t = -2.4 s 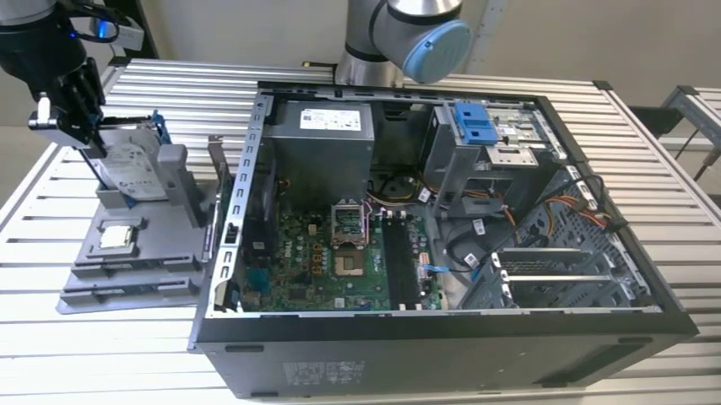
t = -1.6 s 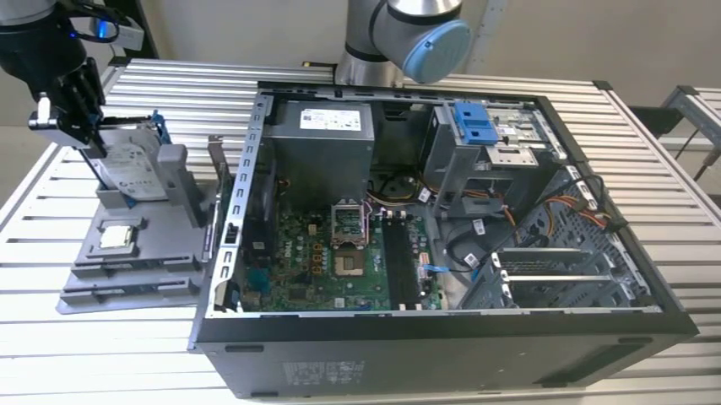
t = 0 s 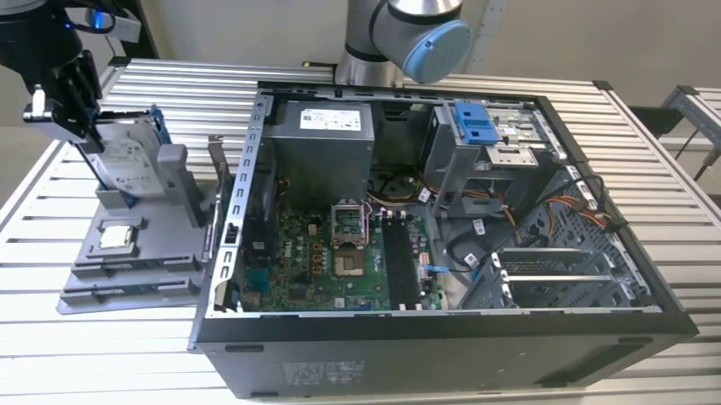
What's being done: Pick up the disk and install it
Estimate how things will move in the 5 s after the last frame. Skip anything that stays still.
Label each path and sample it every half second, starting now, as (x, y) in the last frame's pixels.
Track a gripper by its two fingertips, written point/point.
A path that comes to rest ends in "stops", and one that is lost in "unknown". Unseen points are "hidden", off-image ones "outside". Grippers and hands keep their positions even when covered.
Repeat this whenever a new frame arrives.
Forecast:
hard disk in blue caddy: (132, 156) (129, 152) (126, 147) (121, 139) (115, 129) (107, 114) (100, 98) (92, 82) (82, 65) (72, 47) (62, 30)
gripper: (99, 148)/(99, 148) (96, 143)/(96, 143) (93, 138)/(93, 138) (89, 131)/(89, 131) (82, 119)/(82, 119) (73, 103)/(73, 103) (63, 86)/(63, 86) (53, 67)/(53, 67) (41, 47)/(41, 47) (29, 25)/(29, 25) (15, 1)/(15, 1)

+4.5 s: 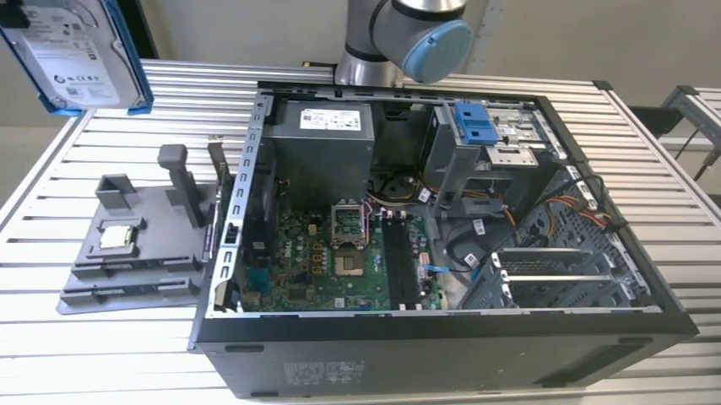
hard disk in blue caddy: (72, 47) (62, 30) (56, 19) (67, 18) (83, 16) (106, 16) (131, 17) (155, 18) (178, 18) (201, 19) (224, 20)
gripper: (29, 25)/(29, 25) (15, 1)/(15, 1) outside outside outside outside outside outside outside outside outside

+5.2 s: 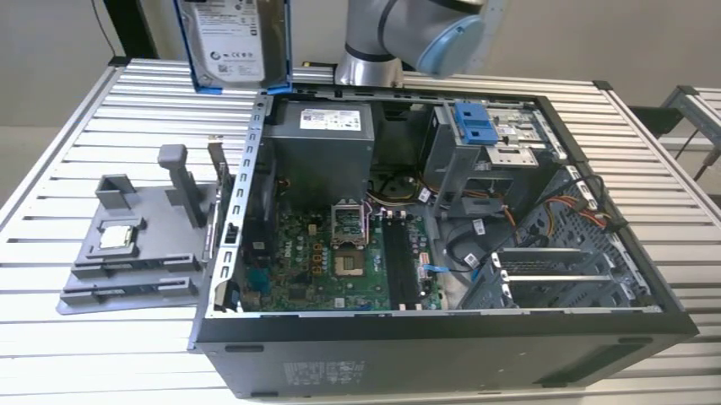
hard disk in blue caddy: (233, 20) (256, 22) (278, 24) (297, 25) (308, 26) (320, 28) (332, 29) (341, 31) (350, 34) (362, 38) (370, 41)
gripper: outside outside (251, 2)/(251, 2) (275, 3)/(275, 3) (297, 5)/(297, 5) (300, 5)/(300, 5) (307, 7)/(307, 7) (315, 10)/(315, 10) (323, 13)/(323, 13) (336, 17)/(336, 17) (348, 21)/(348, 21)

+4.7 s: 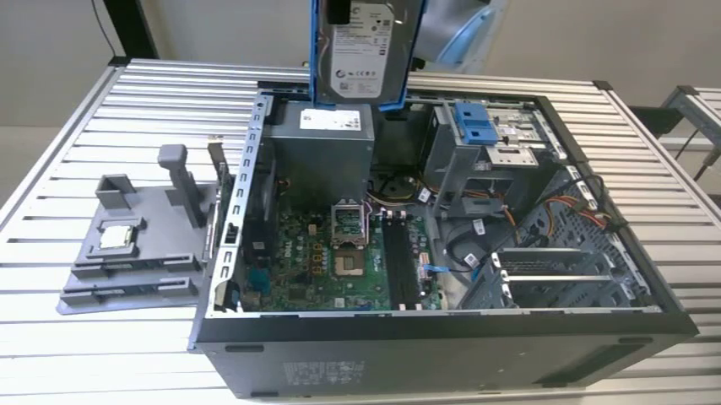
hard disk in blue caddy: (366, 39) (373, 42) (379, 45) (386, 48) (393, 51) (395, 52) (396, 52) (398, 54) (400, 57) stops
gripper: (341, 18)/(341, 18) (352, 22)/(352, 22) (360, 25)/(360, 25) (365, 28)/(365, 28) (369, 30)/(369, 30) (369, 30)/(369, 30) (369, 30)/(369, 30) (370, 33)/(370, 33) stops

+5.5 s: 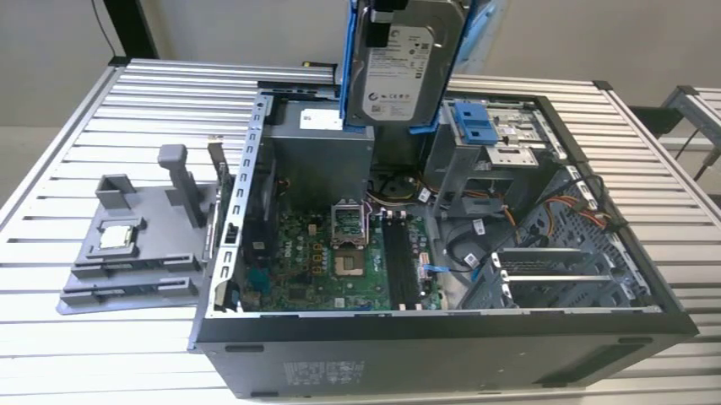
hard disk in blue caddy: (407, 63) (414, 68) (423, 73) (432, 79) (443, 87) (451, 92) (460, 98) (469, 104) (478, 110) (488, 117) (498, 124)
gripper: (377, 40)/(377, 40) (384, 45)/(384, 45) (391, 52)/(391, 52) (399, 58)/(399, 58) (408, 64)/(408, 64) (418, 70)/(418, 70) (427, 75)/(427, 75) (437, 82)/(437, 82) (447, 88)/(447, 88) (457, 95)/(457, 95) (467, 101)/(467, 101)

